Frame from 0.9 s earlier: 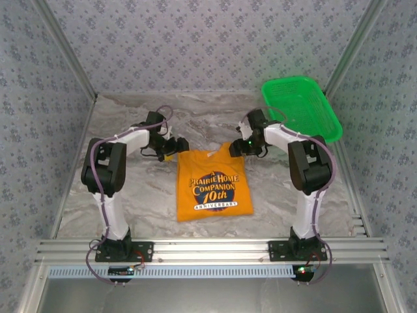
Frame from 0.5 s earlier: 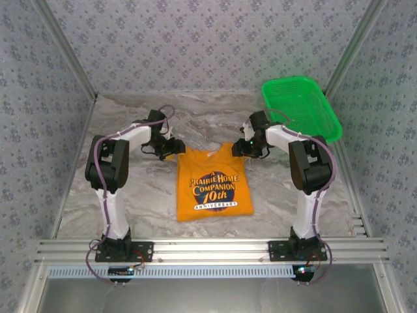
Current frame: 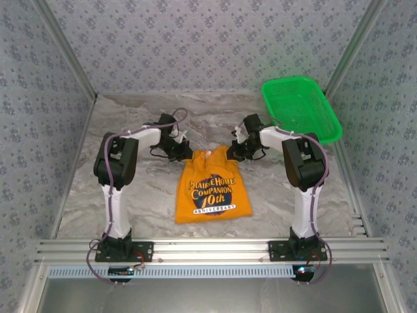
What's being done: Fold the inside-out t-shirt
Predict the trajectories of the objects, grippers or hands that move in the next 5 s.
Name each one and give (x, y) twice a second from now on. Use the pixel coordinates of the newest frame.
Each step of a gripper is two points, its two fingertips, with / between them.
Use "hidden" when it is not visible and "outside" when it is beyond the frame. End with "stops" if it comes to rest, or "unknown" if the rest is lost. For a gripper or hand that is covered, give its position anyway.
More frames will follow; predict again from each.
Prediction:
orange printed t-shirt: (212, 187) (218, 162) (215, 143) (218, 162) (222, 163) stops
robot's left gripper: (193, 160)/(193, 160) (188, 137)/(188, 137) (188, 121)/(188, 121) (191, 183)/(191, 183) (195, 166)/(195, 166) (192, 152)/(192, 152) (182, 157)/(189, 158) (197, 133)/(206, 134) (208, 169)/(214, 173) (193, 166)/(201, 170) (151, 141)/(175, 145)
robot's right gripper: (227, 160)/(227, 160) (233, 132)/(233, 132) (239, 122)/(239, 121) (250, 170)/(250, 170) (253, 154)/(254, 154) (248, 143)/(248, 143) (248, 148)/(255, 145) (233, 131)/(241, 131) (228, 155)/(232, 155) (231, 155)/(238, 155) (255, 140)/(274, 138)

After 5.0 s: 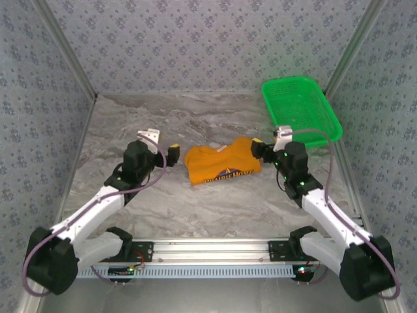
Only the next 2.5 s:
robot's left gripper: (152, 141)/(175, 145) (124, 165)/(147, 166) (122, 154)/(144, 154) (123, 150)/(145, 151) stops
robot's right gripper: (255, 140)/(274, 138) (280, 164)/(305, 165) (282, 155)/(304, 157) (278, 150)/(300, 151) stops

